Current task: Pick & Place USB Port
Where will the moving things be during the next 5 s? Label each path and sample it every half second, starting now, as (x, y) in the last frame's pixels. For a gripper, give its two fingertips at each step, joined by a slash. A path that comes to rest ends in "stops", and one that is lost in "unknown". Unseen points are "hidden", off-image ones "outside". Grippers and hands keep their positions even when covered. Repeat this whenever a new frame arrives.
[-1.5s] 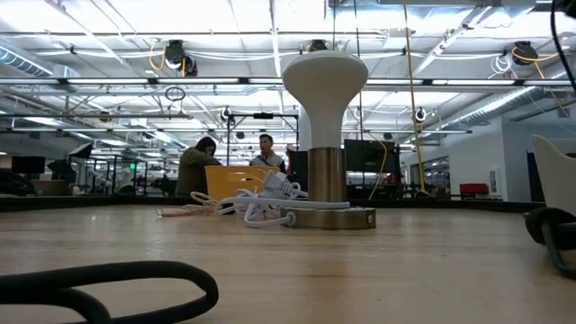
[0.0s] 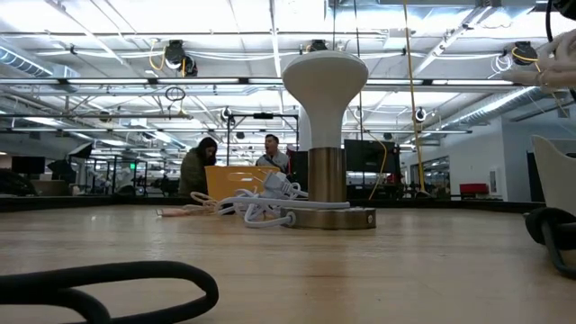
pale pink coiled cable: (560, 66) (565, 81) (568, 101) (571, 117) (572, 121) (573, 130) (574, 139) hidden hidden hidden hidden
robot's right gripper: outside outside outside outside outside outside outside outside outside outside outside/(523, 24)

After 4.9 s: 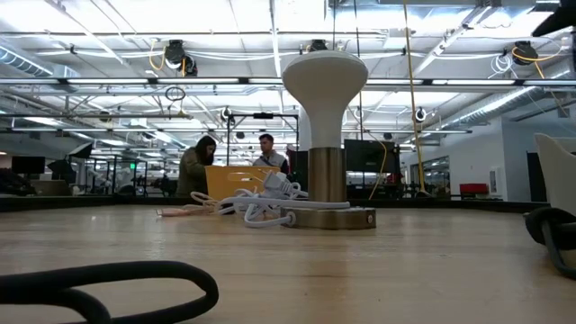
rose gold USB cable: (196, 207) (196, 207) (197, 207) (198, 208) (199, 208) (225, 144) (239, 116) (232, 140) (225, 164) hidden hidden
robot's left gripper: outside (193, 46)/(194, 44) (188, 154)/(198, 152) (206, 190)/(215, 187) (209, 210)/(210, 209) (244, 99)/(244, 98) (251, 140)/(251, 140) (234, 171)/(236, 170) (232, 168)/(239, 163) (237, 129)/(243, 123) (242, 1)/outside
robot's right gripper: outside/(540, 24) outside outside/(393, 20) outside outside/(370, 2) outside outside outside outside outside (440, 27)/(438, 81)

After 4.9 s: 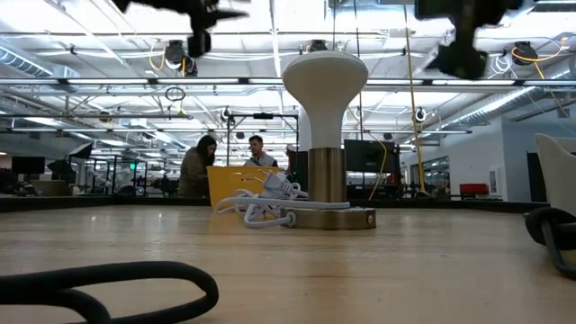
black coiled USB cable: (556, 236) (556, 236) (556, 236) (556, 236) (556, 236) (543, 217) (442, 118) (377, 33) (362, 13) (351, 11) (340, 13)
robot's left gripper: (250, 17)/(251, 4) (231, 17)/(233, 2) (226, 12)/outside (222, 4)/outside (222, 3)/outside (223, 4)/outside outside outside outside outside outside
robot's right gripper: (422, 1)/(421, 58) (572, 87)/(511, 144) outside/(487, 144) outside/(478, 160) outside/(541, 234) outside/(561, 242) (412, 90)/(409, 93) (342, 12)/(341, 15) (330, 1)/(329, 5) outside/(315, 1) outside

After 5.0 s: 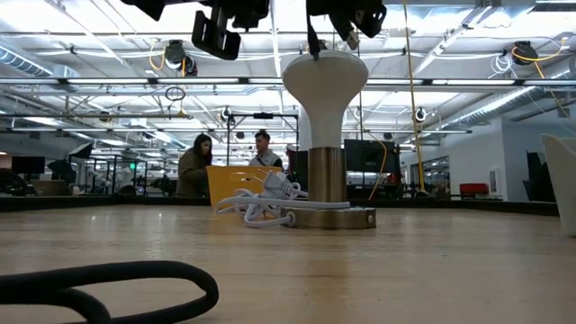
black coiled USB cable: (340, 13) (337, 12) (333, 15) (326, 12) (311, 4) (274, 24) (228, 113) (235, 139) hidden hidden hidden
robot's left gripper: outside outside outside outside outside outside (214, 107)/(214, 107) (234, 136)/(234, 136) (228, 165)/(228, 165) (226, 167)/(230, 165) (249, 178)/(255, 174)
robot's right gripper: outside outside/(306, 1) (307, 6)/(307, 9) (307, 5)/(307, 8) outside outside outside outside outside outside outside

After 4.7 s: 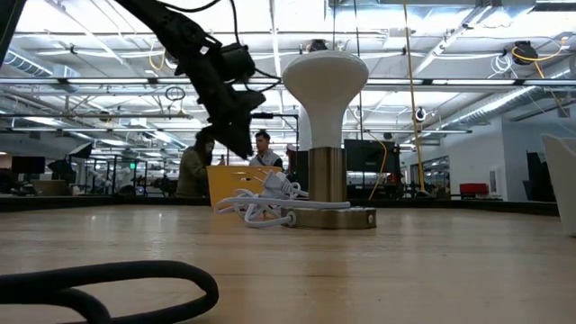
black braided cable: (90, 295) (90, 295) (90, 295) (90, 295) (90, 295) (90, 295) (90, 295) (91, 295) (94, 294) (92, 279) (122, 233)
robot's left gripper: (246, 159)/(251, 156) (256, 184)/(262, 181) (258, 185)/(258, 185) (256, 116)/(256, 116) outside outside (66, 112)/outside outside outside outside (19, 301)/(19, 302)

